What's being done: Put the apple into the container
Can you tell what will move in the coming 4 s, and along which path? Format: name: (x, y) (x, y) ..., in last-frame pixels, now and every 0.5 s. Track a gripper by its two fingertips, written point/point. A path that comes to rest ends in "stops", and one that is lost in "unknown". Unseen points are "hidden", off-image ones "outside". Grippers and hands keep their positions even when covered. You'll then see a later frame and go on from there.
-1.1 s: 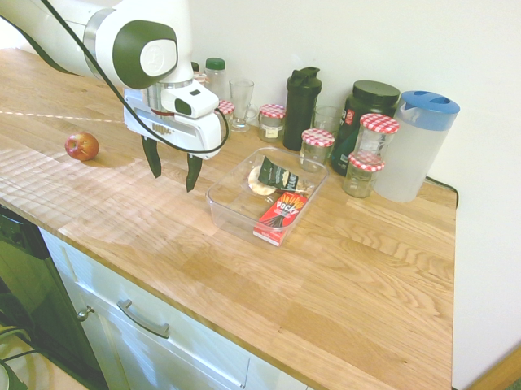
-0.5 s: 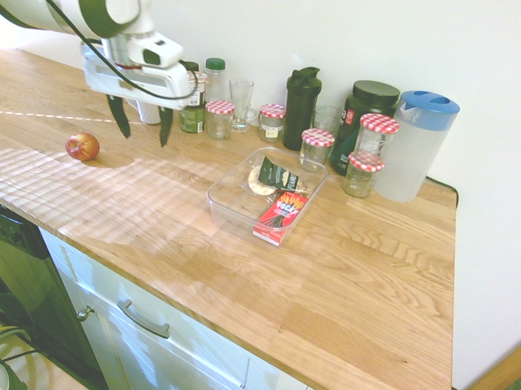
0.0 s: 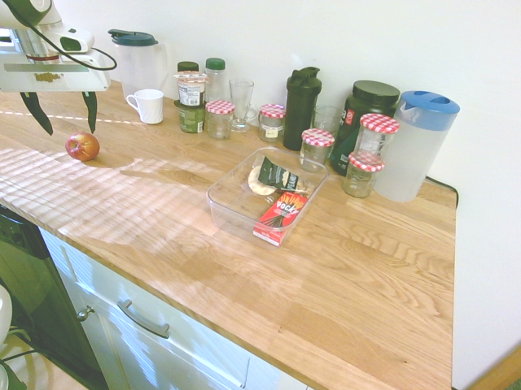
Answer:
red apple: (82, 146) (80, 146) (82, 147) (95, 139) (157, 113) (232, 151) (265, 176) (260, 187) (256, 197)
robot gripper: (50, 134)/(93, 133) (59, 152)/(98, 148) (64, 155)/(101, 152) (82, 149)/(115, 148) (143, 122)/(175, 125) (216, 159)/(249, 166) (247, 184)/(282, 192) (242, 193)/(277, 202) (239, 201)/(273, 210)

